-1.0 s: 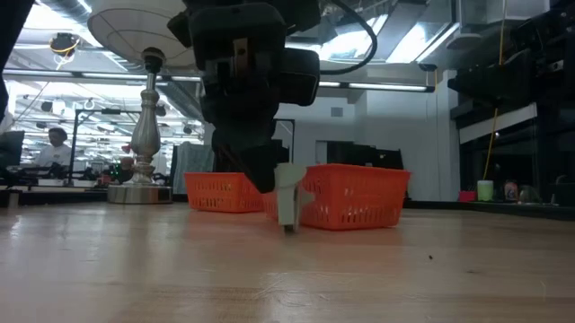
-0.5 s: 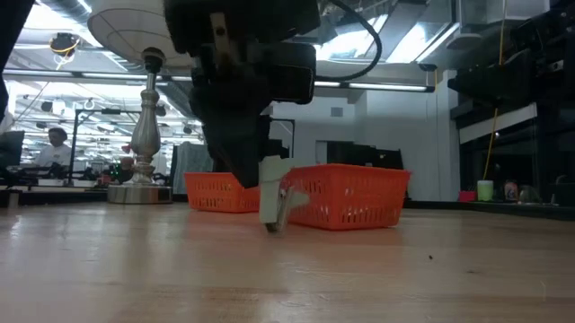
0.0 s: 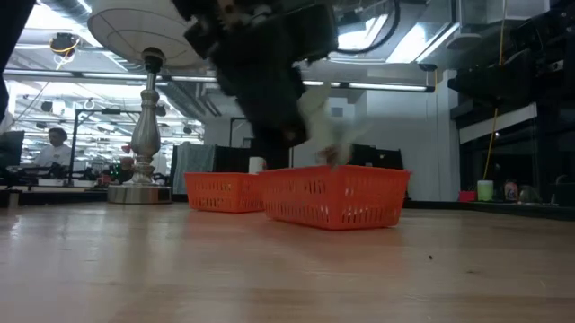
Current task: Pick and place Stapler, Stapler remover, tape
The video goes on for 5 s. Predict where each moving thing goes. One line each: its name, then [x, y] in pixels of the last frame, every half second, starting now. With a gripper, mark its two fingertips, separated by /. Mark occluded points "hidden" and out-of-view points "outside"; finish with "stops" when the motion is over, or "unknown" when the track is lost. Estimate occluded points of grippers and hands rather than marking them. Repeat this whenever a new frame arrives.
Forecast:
white stapler: [324, 126] [326, 143] [328, 160] [330, 178] [336, 188] stops
robot's left gripper: [285, 125]/[285, 125] [366, 101]/[366, 101] [351, 143]/[351, 143] [309, 167]/[309, 166] [322, 156]/[323, 155] [325, 108]/[324, 107] [280, 125]/[280, 125] [219, 78]/[219, 78] [190, 59]/[189, 59] [167, 64]/[167, 64] [162, 86]/[162, 86]

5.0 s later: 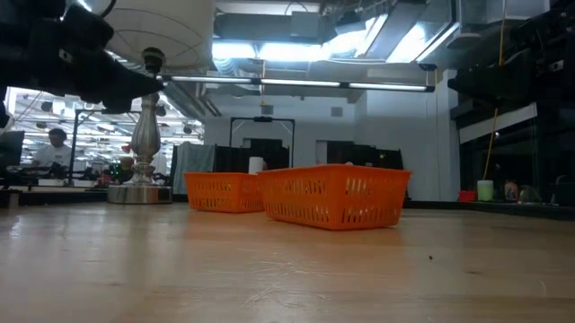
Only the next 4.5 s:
robot's left gripper: [162, 86]/[162, 86] [149, 106]/[149, 106] [144, 95]/[144, 95] stops

